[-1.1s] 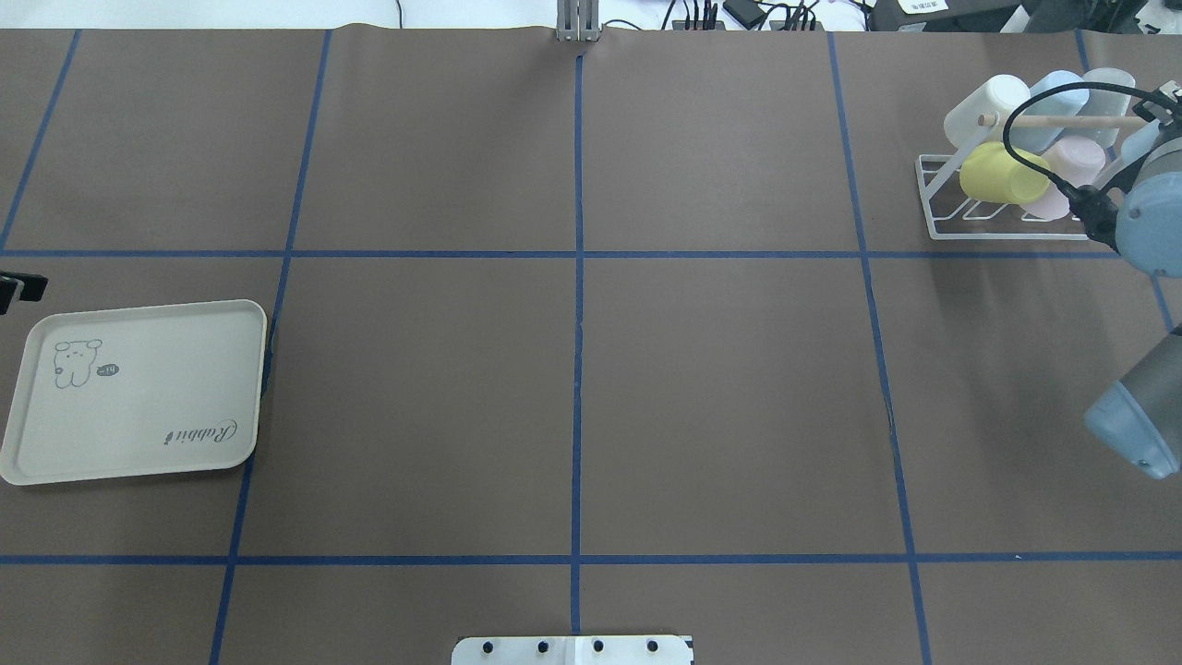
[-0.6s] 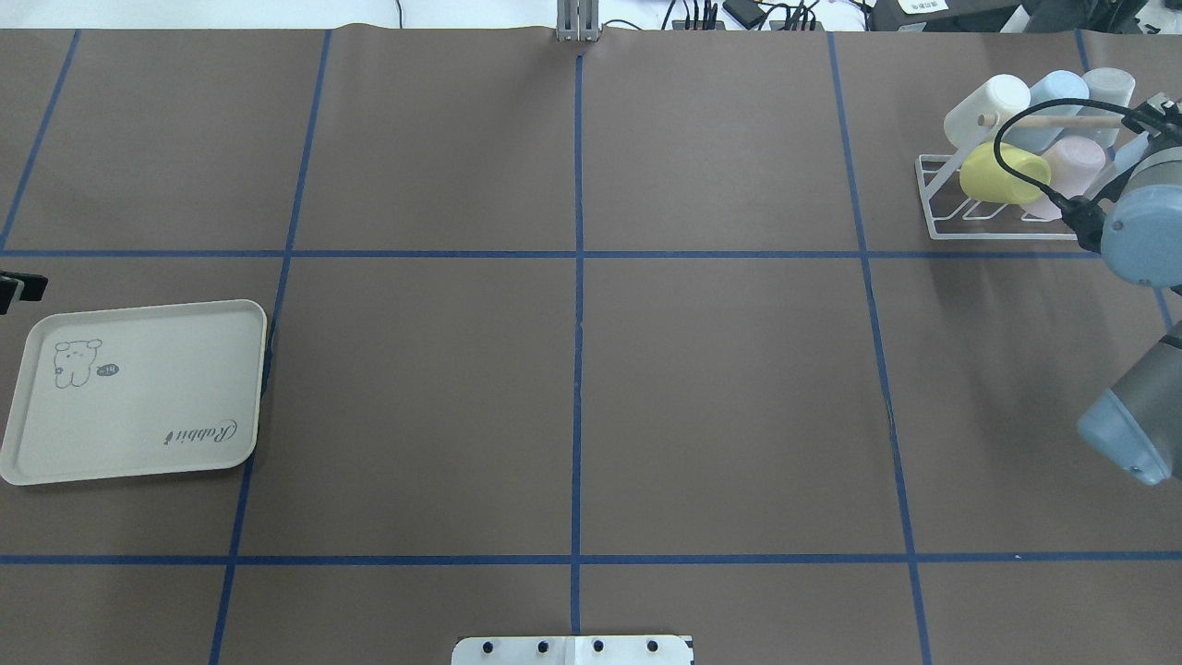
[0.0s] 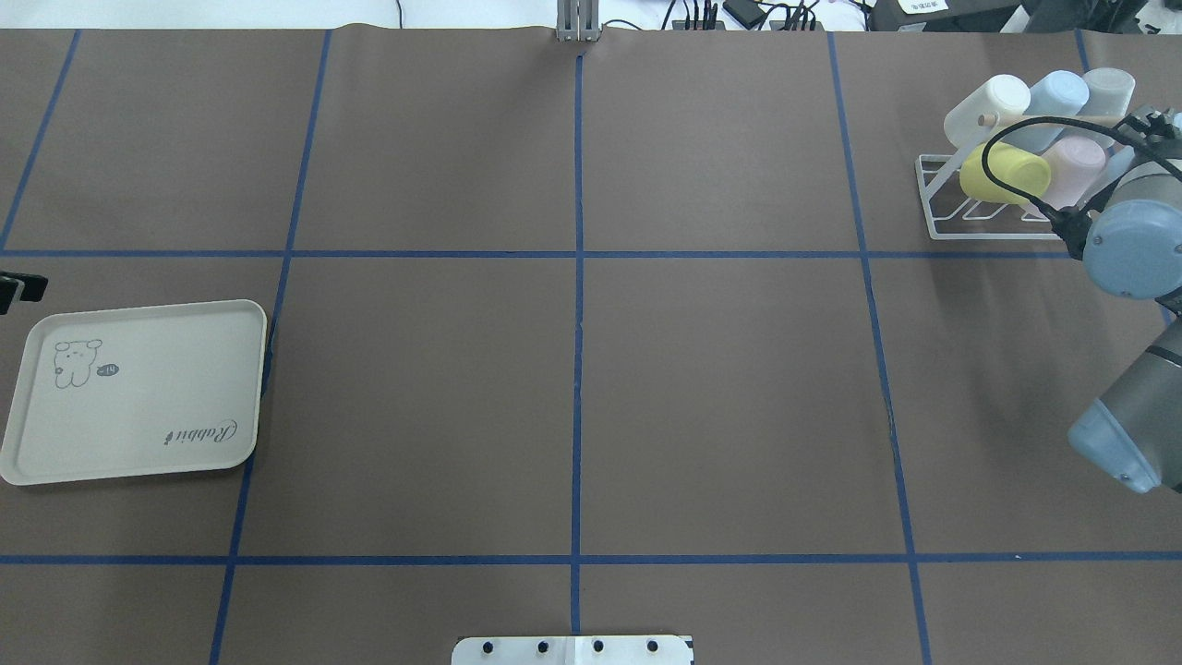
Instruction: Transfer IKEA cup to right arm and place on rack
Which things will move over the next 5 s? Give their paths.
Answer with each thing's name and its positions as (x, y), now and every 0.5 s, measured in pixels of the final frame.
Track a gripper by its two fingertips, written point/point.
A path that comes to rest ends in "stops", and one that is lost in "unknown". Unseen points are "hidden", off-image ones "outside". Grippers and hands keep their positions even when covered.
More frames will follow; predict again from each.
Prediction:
robot's left gripper: outside/(40, 290) outside/(41, 290) outside/(42, 290) outside/(41, 289) outside/(41, 289) outside/(4, 269) outside outside outside outside outside
robot's right gripper: outside/(1163, 119) outside/(1143, 119) outside/(1130, 114) outside/(1123, 86) outside outside outside outside outside outside outside

